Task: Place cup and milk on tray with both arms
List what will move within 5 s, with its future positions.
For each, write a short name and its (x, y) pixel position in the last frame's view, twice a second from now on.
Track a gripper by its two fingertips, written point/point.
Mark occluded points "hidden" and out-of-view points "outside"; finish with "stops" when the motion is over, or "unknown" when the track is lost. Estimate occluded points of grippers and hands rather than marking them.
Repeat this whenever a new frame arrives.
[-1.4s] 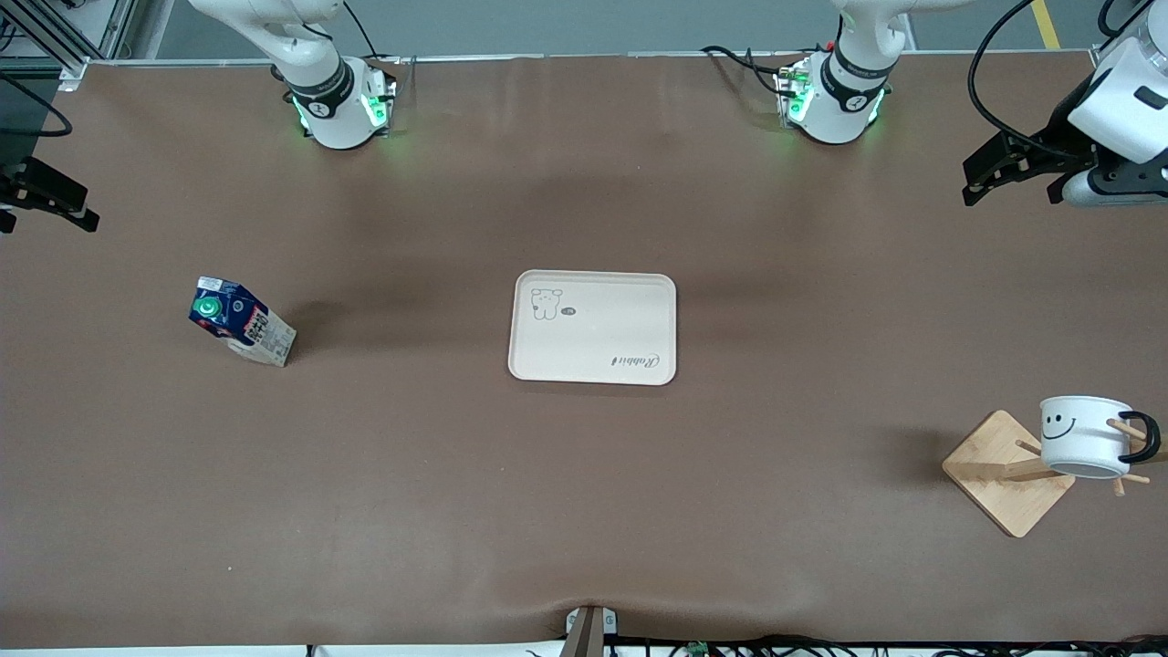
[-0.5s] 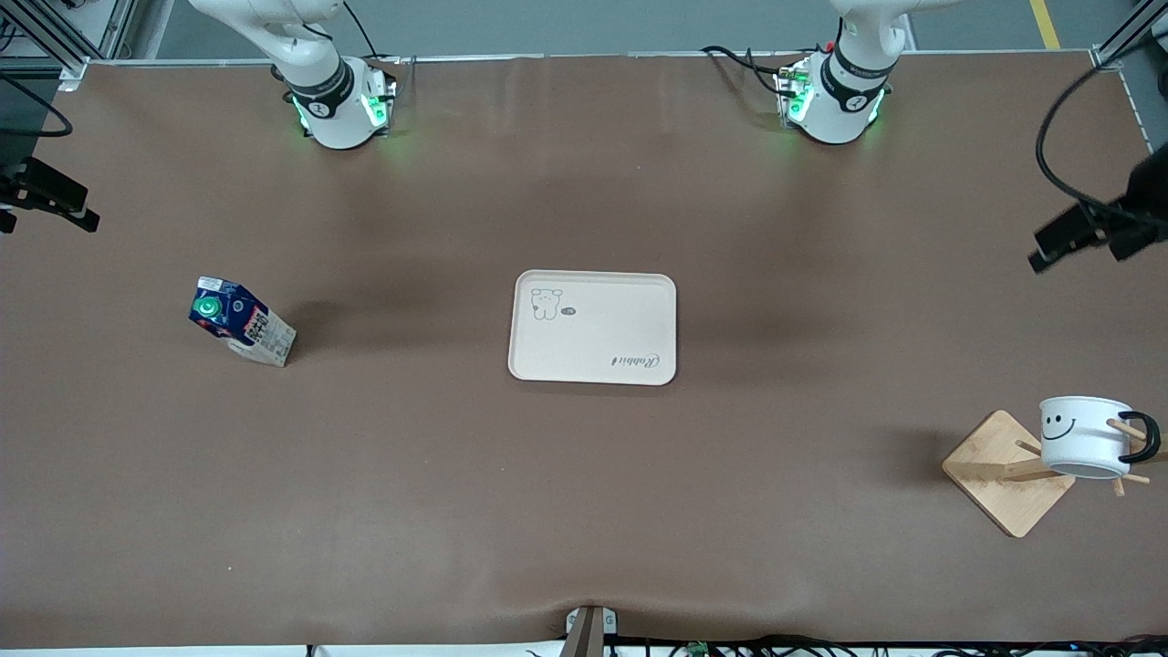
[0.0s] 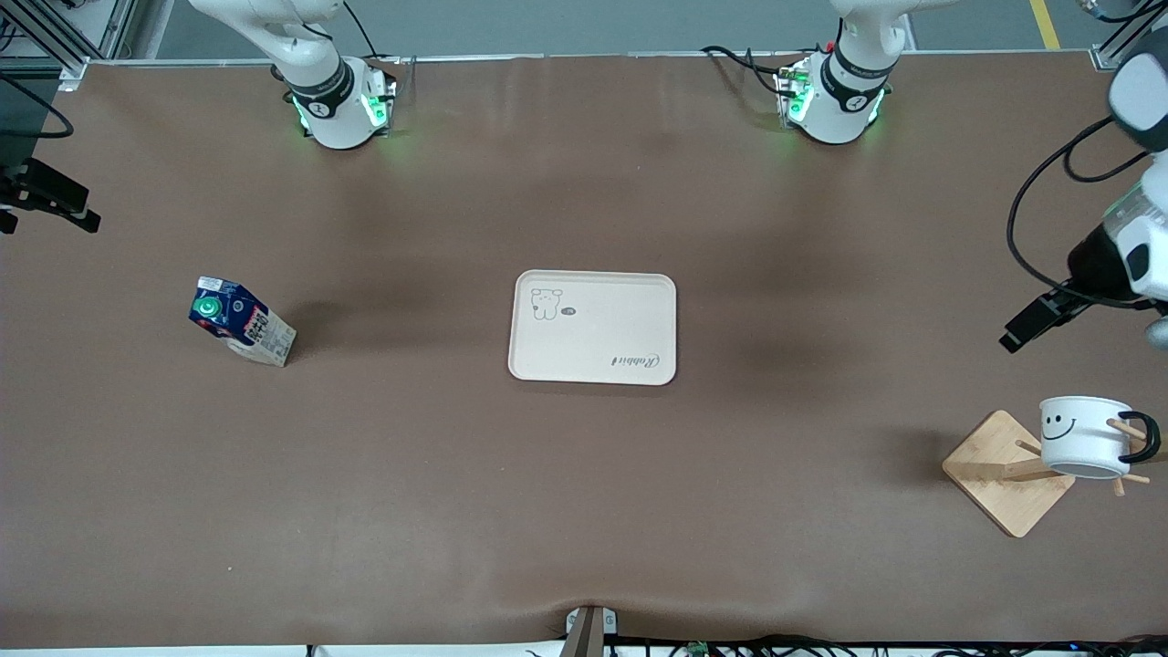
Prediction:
white smiley mug: (1091, 436) (1091, 436) (1091, 436) (1091, 436) (1091, 436) (1091, 436) (1092, 437) (1084, 442) (1067, 446) (1042, 434) (1001, 417)
robot's left gripper: (1009, 347)/(1059, 318) (1007, 379)/(1047, 350) (1030, 386)/(1078, 360) (1039, 406)/(1093, 388) (1028, 420)/(1076, 405) (1031, 427)/(1066, 418) (1035, 429)/(1050, 426) (1031, 435)/(1037, 433) (1013, 439)/(1020, 437) (990, 422)/(997, 421) (952, 402)/(960, 401)

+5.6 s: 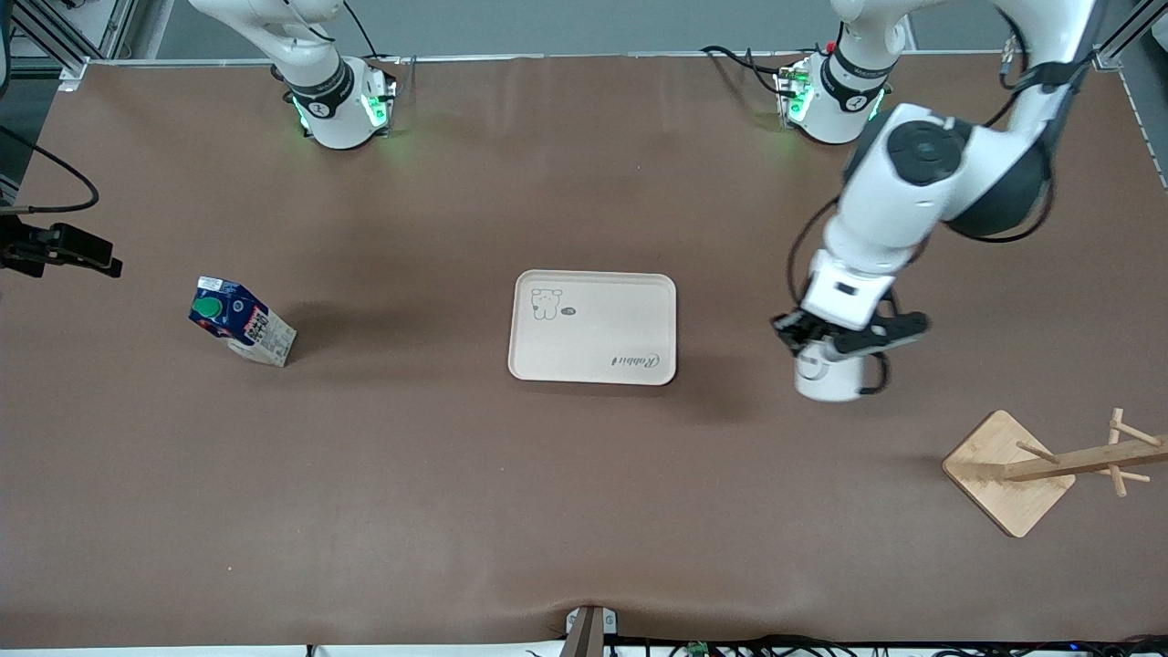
white smiley mug: (834, 372) (730, 339) hidden hidden hidden hidden (644, 288) stops
blue and white milk carton: (243, 321) (243, 321) (243, 321) (243, 321) (243, 321) (242, 321) (240, 318) (238, 306) (303, 298) (472, 289) hidden
robot's left gripper: (796, 353)/(802, 351) (677, 316)/(683, 314) (620, 299)/(625, 297) (605, 283)/(610, 281) (613, 277)/(618, 275) (609, 283)/(622, 276) (601, 299)/(644, 279) (665, 345)/(718, 326) (793, 369)/(854, 352) (918, 323)/(995, 311) (941, 293)/(1022, 281)
robot's right gripper: (44, 269)/(116, 270) (75, 288)/(142, 289) (99, 286)/(162, 287) (168, 309)/(222, 310) (200, 298)/(253, 303) (188, 297)/(242, 303) (203, 301)/(245, 306) (193, 285)/(233, 290) (255, 281)/(296, 283) (446, 261)/(487, 266) (511, 293)/(549, 297)

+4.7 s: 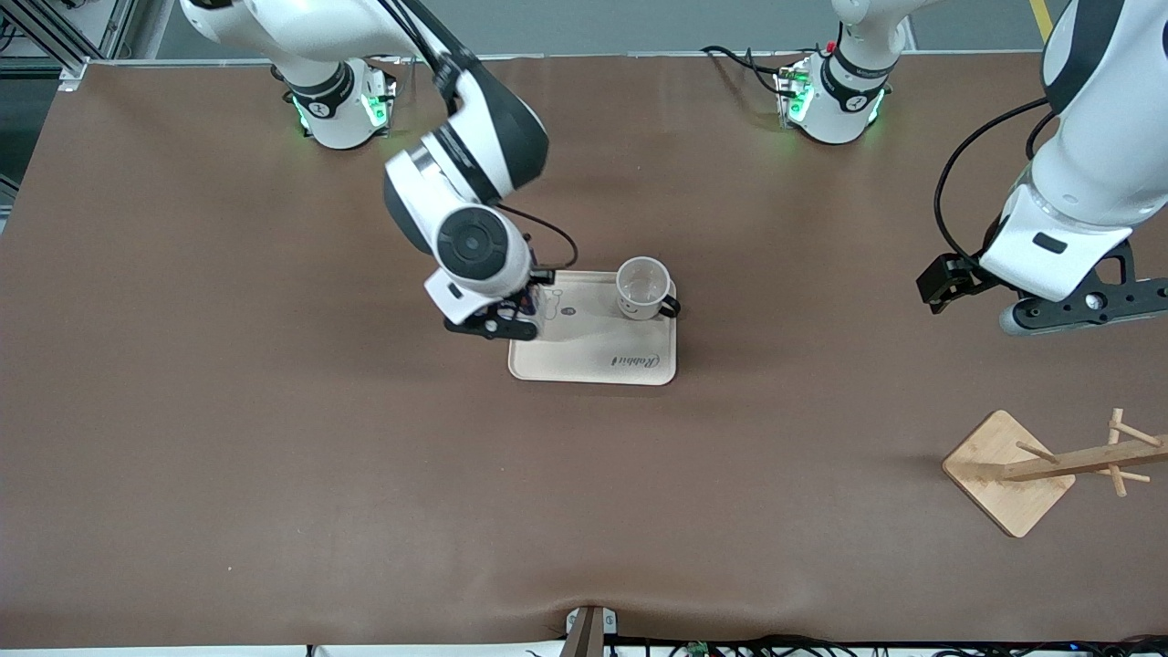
robot's left gripper: (935, 306)/(1016, 293) (957, 271)/(1038, 262) (967, 224)/(1048, 215) (970, 210)/(1050, 202) (964, 211)/(1043, 203) (974, 213)/(1050, 205) (979, 214)/(1055, 206) stops
robot's right gripper: (491, 272)/(530, 277) (521, 294)/(559, 298) (514, 288)/(552, 291) (511, 285)/(549, 289) (506, 289)/(558, 294) (504, 292)/(556, 297) (499, 290)/(551, 297) (482, 291)/(536, 299) (486, 292)/(540, 299) (489, 293)/(544, 300) (482, 305)/(538, 314)

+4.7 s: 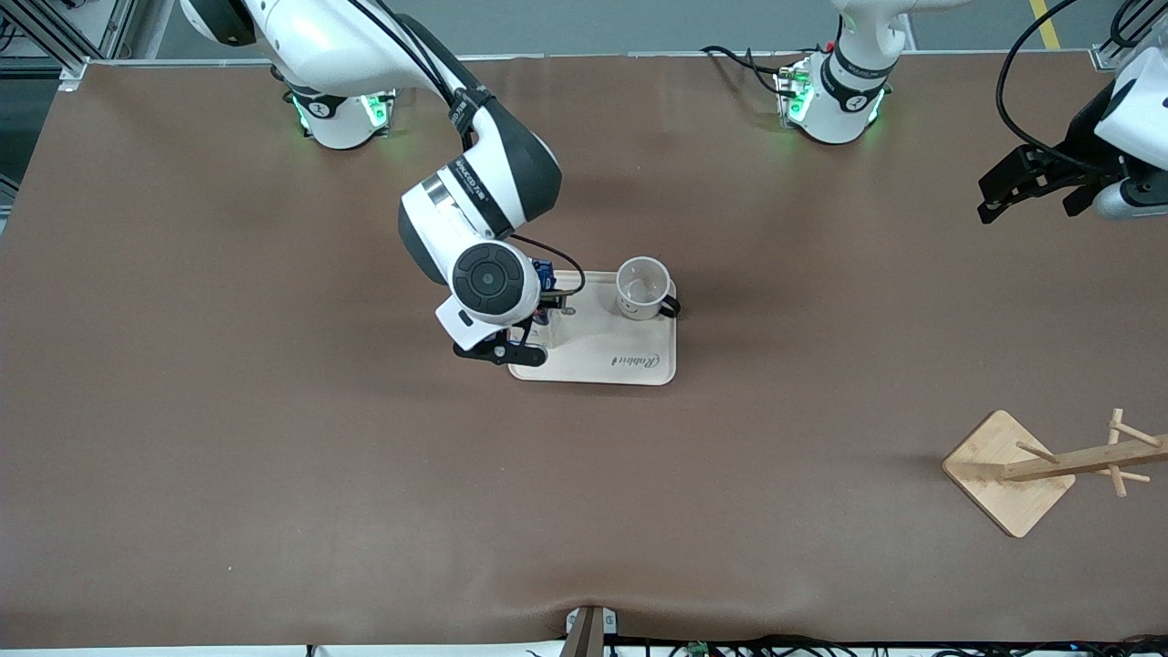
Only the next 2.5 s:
robot's right gripper: (490, 293)/(545, 301) (451, 319)/(509, 331) (255, 342)/(315, 365) (74, 297)/(134, 318) (77, 233)/(148, 241) (69, 245)/(142, 251)

